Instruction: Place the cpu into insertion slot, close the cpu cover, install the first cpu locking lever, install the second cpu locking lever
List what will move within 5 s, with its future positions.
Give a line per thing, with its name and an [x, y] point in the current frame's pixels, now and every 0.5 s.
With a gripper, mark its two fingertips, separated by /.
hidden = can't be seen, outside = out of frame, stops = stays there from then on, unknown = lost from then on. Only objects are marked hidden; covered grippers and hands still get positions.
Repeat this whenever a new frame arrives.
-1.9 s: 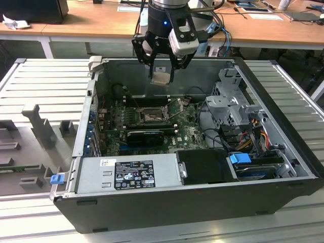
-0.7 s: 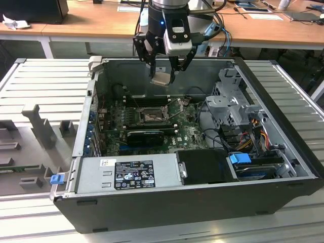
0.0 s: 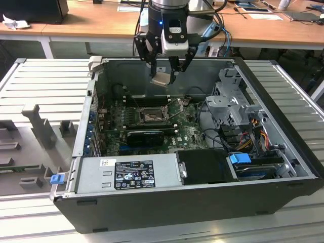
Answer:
silver cpu chip: [161, 79] [161, 80] [161, 81] [161, 83] [161, 84] [161, 86] [161, 88] [161, 90] stops
gripper: [171, 82]/[155, 77] [171, 83]/[155, 78] [171, 85]/[155, 80] [171, 87]/[156, 81] [171, 88]/[156, 82] [170, 90]/[157, 83] [170, 93]/[156, 86] [169, 95]/[157, 87] [169, 96]/[158, 87] stops

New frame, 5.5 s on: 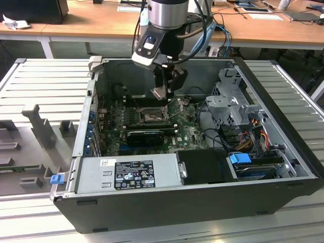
silver cpu chip: [162, 93] [162, 93] [162, 94] [162, 95] [162, 96] [161, 97] [161, 98] [161, 99] [161, 100] [161, 103] [160, 104]
gripper: [168, 98]/[160, 89] [168, 99]/[160, 89] [168, 100]/[161, 90] [167, 100]/[161, 90] [167, 101]/[162, 90] [166, 101]/[161, 91] [165, 104]/[161, 93] [164, 105]/[161, 94] [164, 106]/[162, 95] [164, 109]/[161, 99] [163, 111]/[161, 100]

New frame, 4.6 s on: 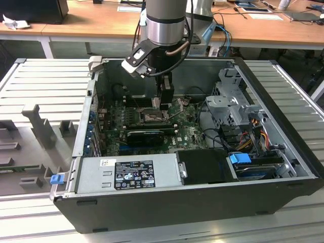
silver cpu chip: [161, 103] [160, 105] [159, 106] [158, 108] [157, 109] [156, 110] [155, 111] [154, 112] stops
gripper: [163, 110]/[161, 99] [163, 112]/[161, 101] [162, 115]/[160, 104] [162, 116]/[160, 106] [159, 115]/[157, 105] [157, 116]/[155, 105] [155, 117]/[154, 107] [155, 119]/[153, 109] stops

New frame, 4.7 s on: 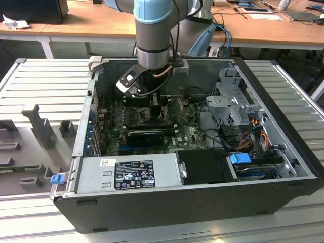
gripper: [154, 121]/[153, 111] [154, 121]/[153, 111] [154, 121]/[153, 111] [154, 121]/[153, 109] [154, 119]/[153, 108] [154, 118]/[153, 107] [154, 115]/[153, 111] [154, 113]/[154, 113] stops

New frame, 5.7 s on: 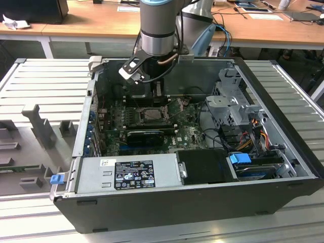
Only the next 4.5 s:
gripper: [156, 108]/[156, 108] [157, 103]/[157, 103] [157, 103]/[157, 103] [160, 103]/[160, 103] [165, 103]/[165, 102] [169, 103]/[169, 102] [174, 102]/[174, 102] [178, 102]/[178, 102] [184, 102]/[184, 102] [188, 103]/[188, 102]

